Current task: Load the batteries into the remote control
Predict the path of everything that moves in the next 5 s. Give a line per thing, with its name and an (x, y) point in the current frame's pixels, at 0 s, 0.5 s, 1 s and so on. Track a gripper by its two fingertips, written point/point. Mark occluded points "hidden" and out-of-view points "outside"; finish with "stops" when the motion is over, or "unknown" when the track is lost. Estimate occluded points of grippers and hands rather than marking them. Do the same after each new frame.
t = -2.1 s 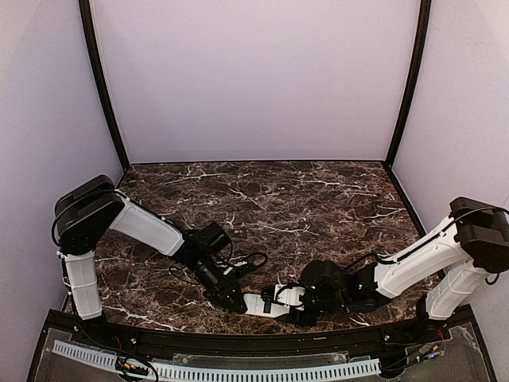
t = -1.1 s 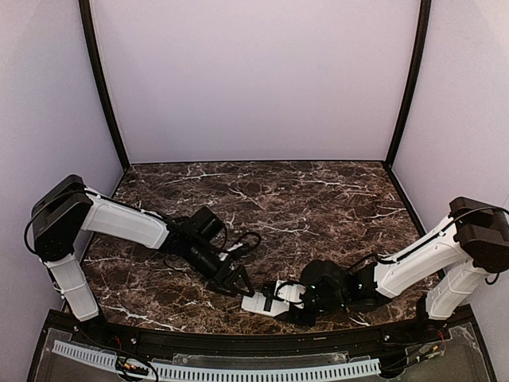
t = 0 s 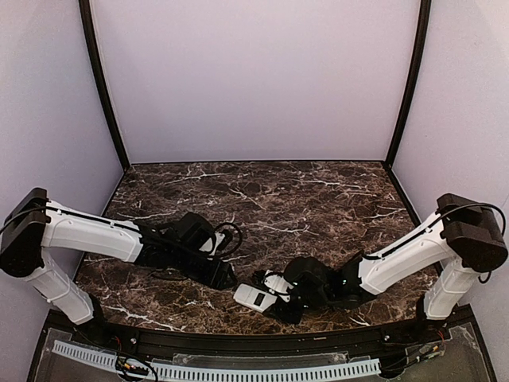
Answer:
robot's left gripper: (220, 277)/(236, 282) (230, 284)/(241, 287) (234, 287)/(240, 289) (235, 288)/(240, 289) (235, 288)/(240, 289) (234, 287)/(239, 288) (234, 287)/(242, 288) (236, 286)/(240, 287) (238, 286)/(243, 286) (236, 286)/(244, 287) (226, 281)/(235, 283)

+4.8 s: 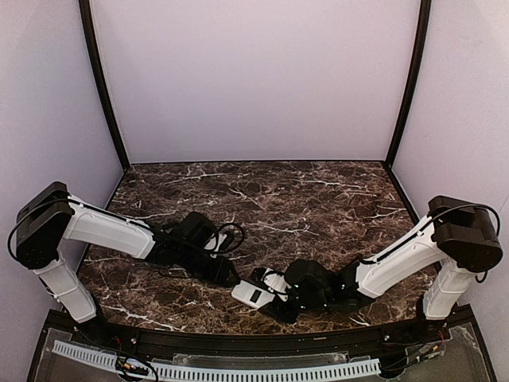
white and red remote control: (258, 298) (258, 298) (258, 298) (262, 282) (265, 280) (267, 288) (267, 290) (267, 290) (268, 281) (270, 255) (269, 243)
robot's left gripper: (227, 280)/(239, 281) (228, 286)/(234, 288) (227, 286)/(234, 288) (196, 230)/(211, 240) (226, 250)/(226, 277) (237, 270)/(233, 291) (245, 277)/(241, 293) (256, 282)/(253, 292) (254, 272)/(254, 278) (263, 246)/(266, 249) (260, 242)/(263, 242)
robot's right gripper: (260, 309)/(268, 293) (260, 309)/(268, 293) (261, 310)/(269, 294) (269, 296)/(276, 282) (269, 292)/(269, 279) (271, 297)/(271, 284) (271, 298)/(270, 286) (271, 296)/(270, 286) (296, 235)/(306, 217) (311, 227)/(327, 211) (312, 231)/(327, 216)

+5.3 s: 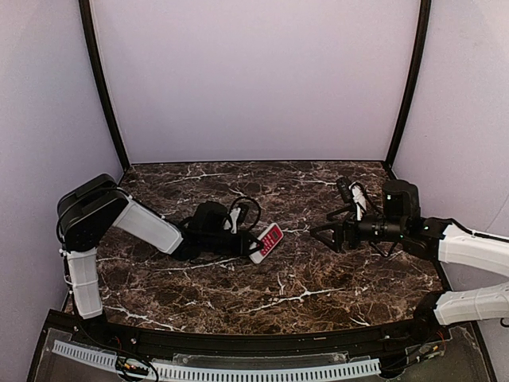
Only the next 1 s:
robot's left gripper: (258, 246)/(262, 246) (247, 242)/(265, 241) (211, 188)/(239, 191)
robot's right gripper: (312, 232)/(327, 217) (312, 232)/(328, 217) (311, 215)/(329, 204)

